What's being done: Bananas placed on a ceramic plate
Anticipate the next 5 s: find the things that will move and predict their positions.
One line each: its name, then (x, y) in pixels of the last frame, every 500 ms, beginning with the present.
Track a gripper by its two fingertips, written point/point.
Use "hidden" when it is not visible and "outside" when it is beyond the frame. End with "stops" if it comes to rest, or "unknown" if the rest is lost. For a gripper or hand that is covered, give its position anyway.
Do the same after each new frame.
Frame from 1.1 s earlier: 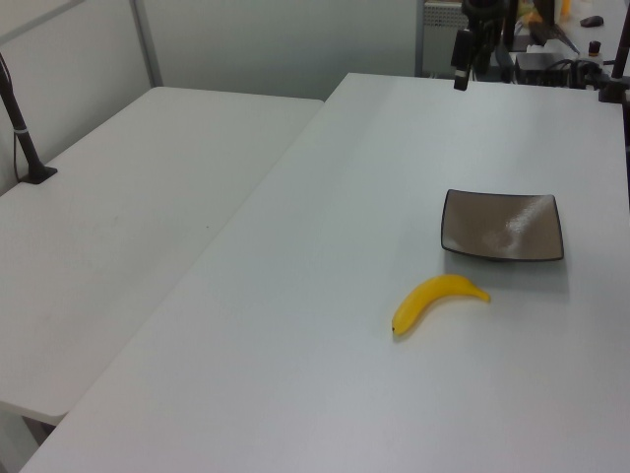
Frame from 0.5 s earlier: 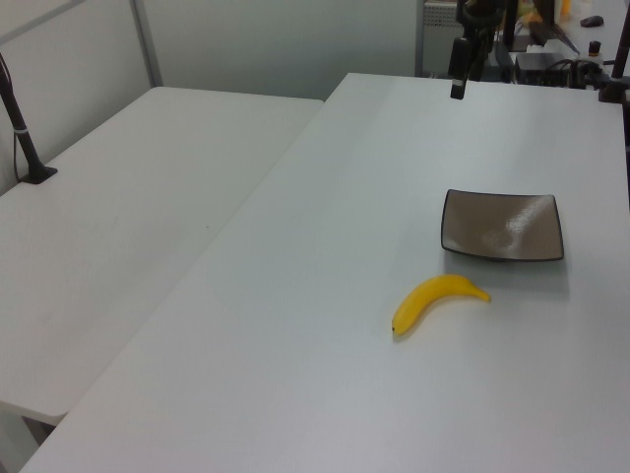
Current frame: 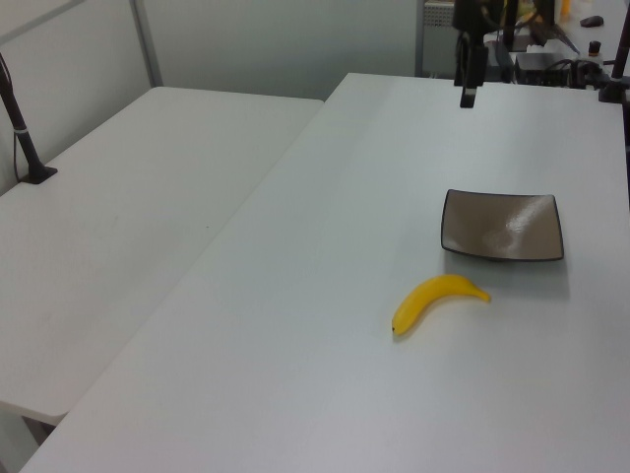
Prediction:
yellow banana: (434, 295) (434, 295) (434, 295) (434, 295) (434, 295) (434, 295) (435, 296) (437, 297) (436, 302) (432, 298) (428, 267)
gripper: (459, 88)/(466, 108) (451, 127)/(477, 148) (452, 165)/(482, 186) (433, 213)/(460, 236) (423, 255)/(449, 280) (416, 278)/(442, 305) (415, 288)/(439, 315) (417, 292)/(436, 315) (421, 300)/(431, 312) (420, 299)/(429, 309) (412, 270)/(421, 281)

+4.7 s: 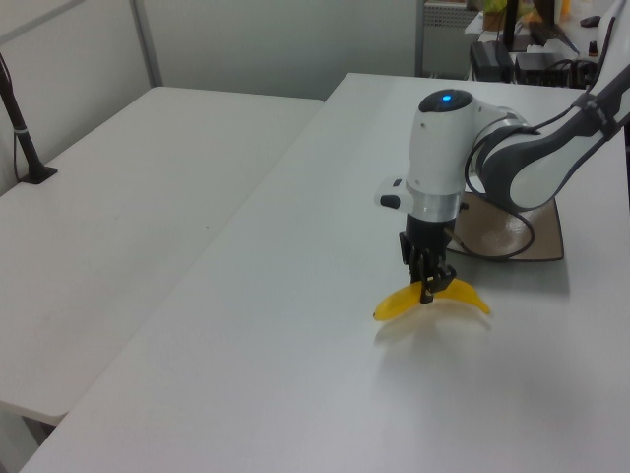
yellow banana: (430, 295) (427, 250) (443, 213) (470, 171) (496, 137) (509, 147) (508, 177) (502, 199) (500, 211) (495, 219) (495, 219)
gripper: (417, 292)/(426, 303) (414, 248)/(422, 259) (431, 209)/(439, 220) (465, 160)/(471, 170) (492, 133)/(494, 142) (516, 145)/(514, 154) (511, 174)/(508, 183) (506, 194)/(501, 203) (508, 202)/(500, 214) (513, 173)/(496, 197) (505, 101)/(485, 123)

